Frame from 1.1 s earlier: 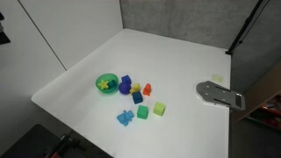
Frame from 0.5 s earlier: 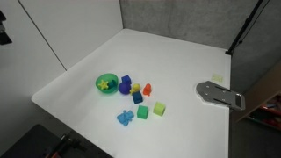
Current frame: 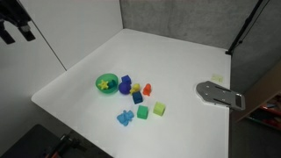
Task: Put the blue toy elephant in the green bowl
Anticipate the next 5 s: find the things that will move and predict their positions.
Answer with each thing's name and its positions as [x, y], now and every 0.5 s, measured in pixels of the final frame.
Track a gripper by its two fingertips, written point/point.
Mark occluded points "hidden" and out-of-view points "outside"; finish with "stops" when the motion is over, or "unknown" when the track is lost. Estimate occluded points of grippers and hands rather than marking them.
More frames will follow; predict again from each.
gripper: [31, 41]/[12, 44] [63, 43]/[47, 43] [94, 54]/[81, 51] [109, 67]/[98, 62] [117, 91]/[106, 84] [124, 112]/[115, 101] [129, 119]/[120, 108] [129, 115]/[121, 106] [129, 117]/[121, 108] [129, 116]/[122, 108] [133, 118]/[126, 109]

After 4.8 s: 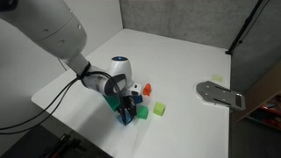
blue toy elephant: [126, 118] [125, 117] [124, 116] [121, 107] [114, 91] [105, 81] [100, 76] [104, 78] [104, 77] stops
gripper: [132, 118]/[125, 109] [131, 119]/[124, 109] [130, 118]/[125, 112] [129, 109]/[125, 105] [124, 91]/[121, 88] [112, 79]/[108, 76] [108, 76]/[105, 73] [111, 78]/[107, 74] [114, 77]/[108, 71] [119, 76]/[112, 70] [123, 78]/[112, 72]

